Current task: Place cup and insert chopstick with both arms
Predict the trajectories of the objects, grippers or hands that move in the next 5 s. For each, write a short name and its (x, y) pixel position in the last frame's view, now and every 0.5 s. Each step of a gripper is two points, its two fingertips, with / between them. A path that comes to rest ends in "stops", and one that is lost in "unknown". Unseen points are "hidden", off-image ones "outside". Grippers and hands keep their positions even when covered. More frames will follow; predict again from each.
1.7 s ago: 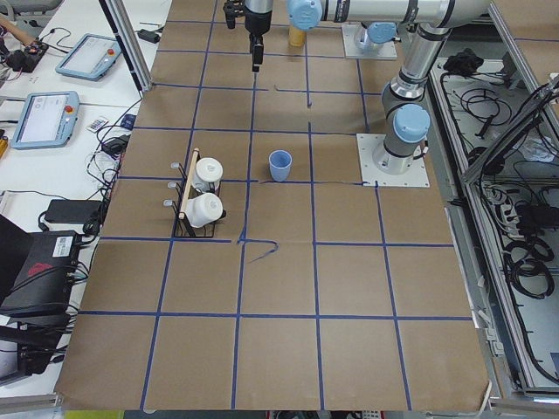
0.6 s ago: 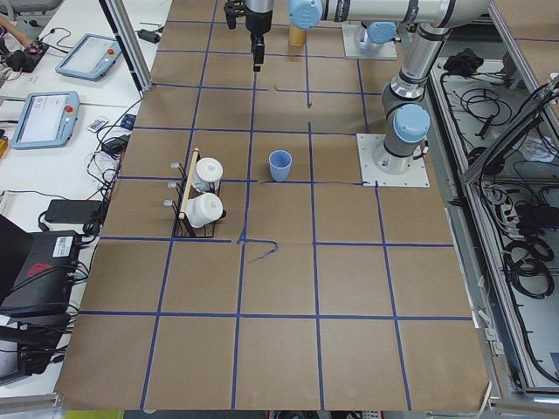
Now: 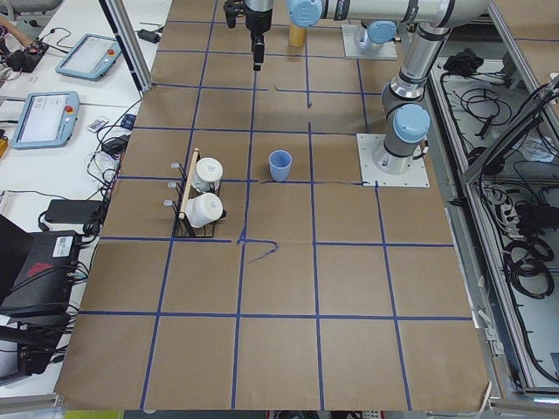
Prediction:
robot's left gripper: (257, 71)/(255, 54) (257, 71)/(254, 54) (257, 71)/(254, 54) (258, 72)/(255, 55) (257, 71)/(255, 55) (259, 74)/(256, 59) (258, 70)/(255, 54) (260, 89)/(260, 70) (273, 137)/(276, 116) (279, 180)/(282, 159) (282, 182)/(284, 160)

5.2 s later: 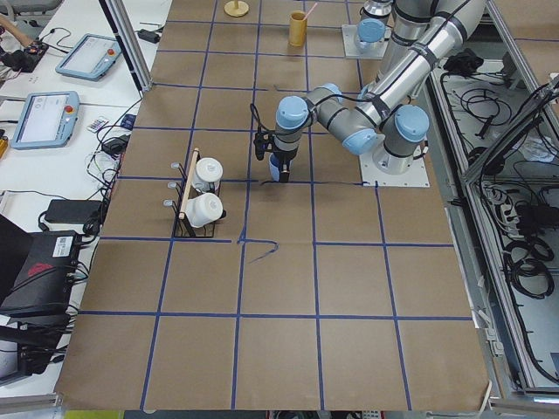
light blue cup: (279, 166) (277, 158) (271, 141) (265, 124) (251, 102) (232, 76) (228, 76) stops
robot's left gripper: (282, 181)/(281, 159) (283, 181)/(281, 163) (280, 174)/(280, 172) (270, 144)/(270, 143) (265, 104)/(264, 103) (239, 79)/(239, 78) (232, 77)/(231, 76) (232, 79)/(232, 78) (231, 79)/(227, 71) (223, 81)/(218, 66) (229, 83)/(228, 66)
robot's right gripper: (300, 0)/outside (309, 13)/(316, 2) (312, 16)/(318, 7) (313, 16)/(317, 10) (313, 15)/(316, 12) (313, 13)/(314, 12) (310, 10)/(311, 8) (308, 3)/(309, 2) outside outside outside

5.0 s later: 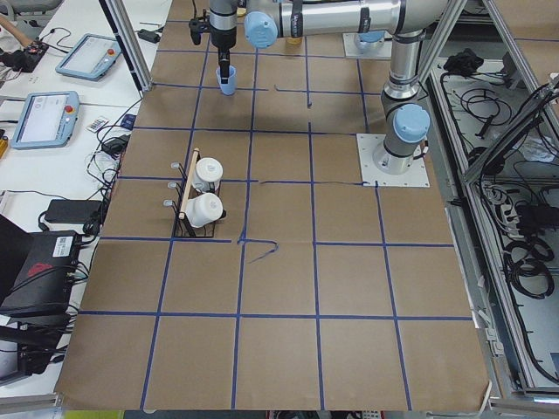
pink chopstick: hidden hidden (222, 17) (223, 23) (224, 32) (226, 41) (233, 64) (233, 69) stops
robot's left gripper: (227, 84)/(226, 66) (251, 78)/(250, 61) (250, 77)/(251, 59) (249, 76)/(249, 59) (247, 75)/(248, 58) (247, 75)/(247, 57) (246, 78)/(247, 61) (247, 82)/(247, 65) (249, 81)/(248, 63) stops
robot's right gripper: outside outside outside (221, 5)/(224, 5) (223, 22)/(225, 22) (226, 30)/(228, 30) (222, 30)/(231, 31) (218, 24)/(240, 26) (226, 13)/(248, 15) (247, 5)/(262, 1) outside

